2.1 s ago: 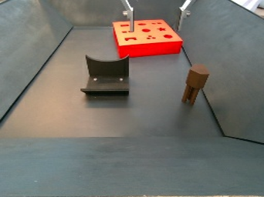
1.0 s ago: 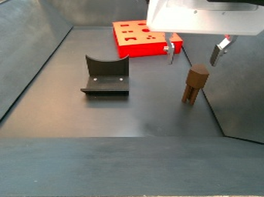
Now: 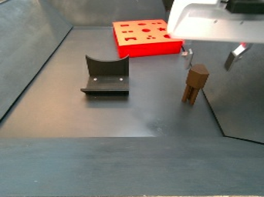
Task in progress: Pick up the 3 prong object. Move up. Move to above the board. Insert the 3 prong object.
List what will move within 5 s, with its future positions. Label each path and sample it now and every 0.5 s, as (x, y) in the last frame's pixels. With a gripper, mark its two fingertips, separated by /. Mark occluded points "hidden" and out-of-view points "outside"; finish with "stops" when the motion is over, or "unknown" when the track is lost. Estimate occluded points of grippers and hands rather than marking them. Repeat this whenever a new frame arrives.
brown three-prong peg: (196, 83) (197, 83) (197, 80) (198, 76) (198, 73) (211, 54) (225, 36) (232, 19) (212, 8) (189, 2) hidden
gripper: (189, 67)/(225, 68) (179, 78)/(213, 80) (186, 78)/(201, 79) (187, 76)/(203, 77) (188, 70)/(204, 71) (194, 56)/(211, 57) (208, 39)/(228, 39) (223, 10)/(246, 10) outside outside outside

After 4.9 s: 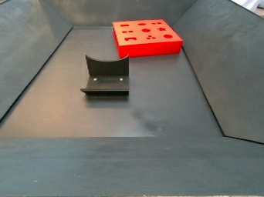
brown three-prong peg: hidden hidden hidden hidden (154, 2) (156, 3) (161, 5) (167, 6) (167, 8) (161, 11) (155, 14)
gripper: outside outside outside outside outside outside outside outside outside outside/(161, 0) (150, 4)/(158, 6)

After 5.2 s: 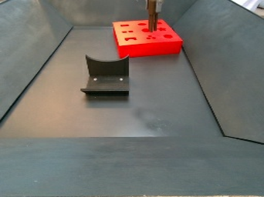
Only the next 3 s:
brown three-prong peg: (153, 15) (151, 22) (150, 21) (149, 21) (150, 22) (152, 23) (152, 24)
gripper: (149, 9)/(156, 11) (148, 16)/(155, 19) (147, 15)/(153, 19) (148, 15)/(151, 19) (149, 15)/(152, 19) (151, 16)/(154, 20) (151, 19)/(154, 23)

